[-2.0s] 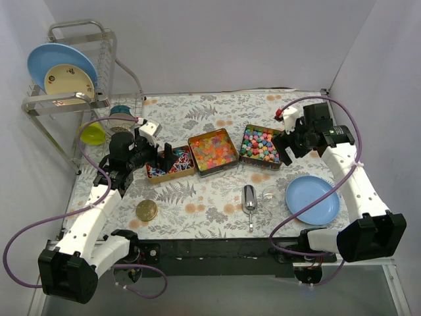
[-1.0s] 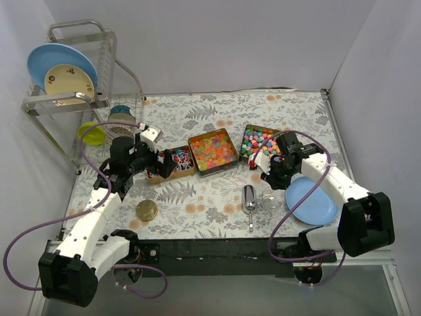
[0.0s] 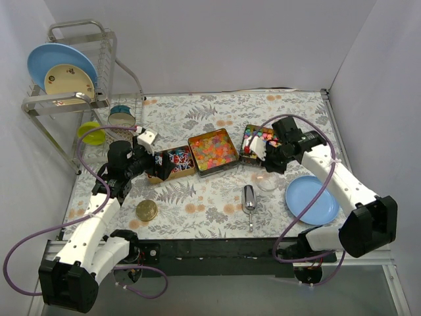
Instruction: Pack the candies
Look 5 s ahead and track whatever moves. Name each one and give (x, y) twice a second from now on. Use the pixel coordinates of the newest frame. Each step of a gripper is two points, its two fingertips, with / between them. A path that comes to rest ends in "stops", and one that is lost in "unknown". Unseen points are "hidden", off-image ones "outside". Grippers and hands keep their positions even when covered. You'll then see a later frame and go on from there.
clear glass jar: (267, 181) (231, 204) (221, 209) stops
metal scoop: (249, 202) (249, 202) (249, 202) (249, 202) (249, 202) (249, 202) (249, 202) (247, 202) (239, 201) (243, 164) (228, 163)
robot's left gripper: (156, 153)/(175, 164) (153, 151)/(173, 160) (147, 147)/(168, 155) (149, 145)/(170, 154) (149, 145)/(170, 153) (148, 147)/(169, 153) (148, 152)/(169, 159) (148, 154)/(168, 161) (148, 154)/(169, 161) (168, 148)/(185, 158) (182, 134)/(191, 155)
robot's right gripper: (267, 170)/(267, 170) (227, 191)/(227, 191) (219, 197)/(218, 195) (237, 192)/(241, 174) (246, 199)/(262, 187) (247, 211)/(260, 204) (252, 228)/(260, 224) (244, 222)/(252, 218) (249, 222)/(251, 222) (256, 181)/(257, 180) (241, 188)/(241, 186)

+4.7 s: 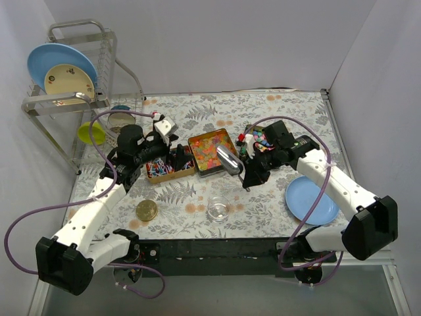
metal scoop: (230, 161) (226, 165) (221, 166) (218, 170) (220, 173) (224, 167) (231, 136) (226, 137) (222, 137) stops
robot's left gripper: (178, 137)/(194, 155) (193, 138)/(196, 158) (204, 145)/(204, 162) (213, 153)/(212, 165) (214, 159)/(214, 161) (211, 160)/(211, 162) (218, 133)/(219, 134) (211, 139)/(212, 139) stops
robot's right gripper: (243, 185)/(244, 183) (240, 183)/(240, 181) (238, 181)/(237, 179) (234, 184)/(234, 182) (237, 188)/(237, 186) (253, 150)/(255, 140) (251, 132)/(266, 108) (255, 145)/(260, 128) (247, 157)/(249, 139) (241, 150)/(243, 137) (240, 148)/(241, 139)

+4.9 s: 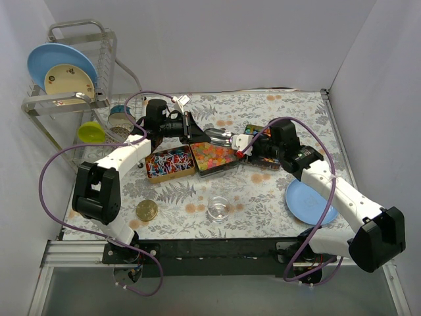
metal scoop: (221, 138) (221, 137) (221, 137) (228, 136) (248, 135) (268, 134) (281, 133) (275, 135) (270, 136) (268, 136) (273, 137)
robot's left gripper: (210, 139)/(211, 139) (210, 139)/(211, 139) (210, 139)/(211, 139) (205, 138)/(213, 133) (197, 131)/(209, 128) (218, 141)/(219, 141) (214, 147)/(215, 147) (214, 146)/(215, 146) (212, 153)/(213, 153) (213, 158)/(214, 158) (212, 165)/(213, 165)
robot's right gripper: (240, 148)/(241, 140) (239, 144)/(240, 138) (239, 143)/(240, 138) (240, 138)/(240, 137) (278, 123)/(279, 122) (295, 132)/(295, 131) (295, 132)/(295, 131) (299, 132)/(299, 131) (287, 132)/(287, 131) (282, 132)/(281, 131) (286, 130)/(286, 129)

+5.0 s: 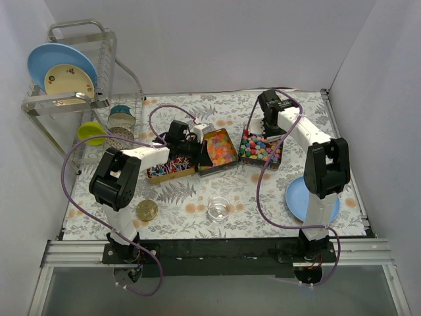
metal scoop: (273, 137) (270, 136) (268, 136) (265, 135) (263, 136) (262, 137) (250, 135) (234, 142) (229, 149) (225, 159) (222, 161)
robot's left gripper: (212, 164)/(213, 165) (215, 160)/(216, 160) (216, 159)/(216, 160) (217, 160)/(217, 160) (218, 161)/(219, 162) (217, 160)/(220, 161) (220, 139)/(224, 140) (224, 138)/(226, 138) (223, 141)/(224, 141) (220, 145)/(220, 145) (216, 142)/(220, 144)
robot's right gripper: (286, 130)/(286, 130) (289, 128)/(289, 127) (286, 130)/(286, 129) (274, 129)/(274, 129) (277, 134)/(277, 133) (283, 128)/(283, 127) (269, 120)/(269, 120) (251, 134)/(251, 133) (248, 138)/(247, 137) (244, 138)/(243, 127) (243, 145)/(243, 136)

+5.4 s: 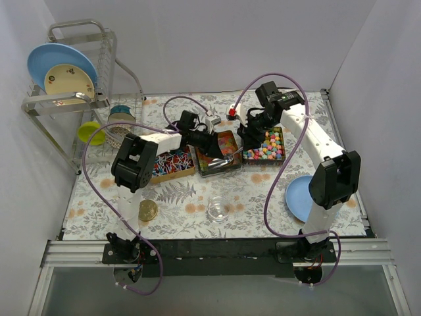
metal scoop: (222, 161) (222, 161) (220, 155) (220, 153) (220, 151) (220, 151) (221, 150) (233, 146) (254, 140) (274, 135) (281, 143)
robot's left gripper: (221, 155)/(224, 157) (224, 157)/(224, 158) (221, 149)/(222, 149) (222, 145)/(222, 145) (222, 143)/(222, 144) (222, 143)/(223, 144) (223, 141)/(224, 142) (223, 140)/(223, 141) (210, 122)/(221, 132) (211, 144)/(219, 152) (212, 155)/(219, 162)
robot's right gripper: (244, 150)/(244, 141) (245, 147)/(246, 139) (242, 144)/(242, 136) (240, 143)/(239, 135) (239, 146)/(239, 142) (238, 145)/(238, 142) (238, 146)/(237, 141) (237, 146)/(237, 144) (260, 138)/(260, 135) (288, 126)/(287, 124) (294, 131)/(293, 129)

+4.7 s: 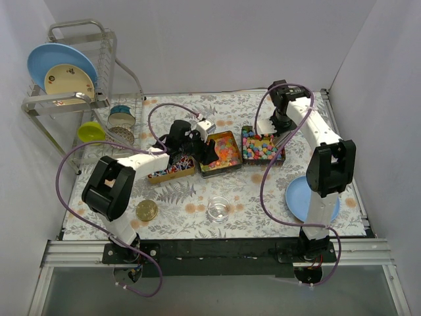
metal scoop: (283, 139) (279, 146) (273, 150) (264, 151) (259, 156) (258, 159) (257, 161) (255, 157) (257, 143) (245, 167) (236, 190)
tin of orange gummy candies: (218, 155) (218, 155) (218, 155) (214, 155) (210, 153) stops
tin of multicoloured star candies: (264, 146) (264, 146) (263, 147) (258, 150) (254, 154) (253, 154) (253, 156) stops
robot's left gripper: (211, 151)/(219, 158) (212, 158)/(219, 164) (213, 161)/(220, 167) (214, 163)/(221, 169) (218, 166)/(221, 169) (220, 157)/(224, 162) (214, 148)/(218, 153) (206, 137)/(211, 142) (196, 137)/(205, 145) (176, 155)/(188, 164) (164, 162)/(177, 171)
robot's right gripper: (294, 129)/(293, 126) (293, 134)/(291, 132) (290, 145)/(289, 143) (271, 149)/(270, 147) (267, 161)/(266, 159) (264, 160)/(264, 158) (266, 168)/(266, 166) (271, 163)/(271, 161) (273, 151)/(273, 148) (256, 166)/(255, 164) (253, 184)/(251, 182)

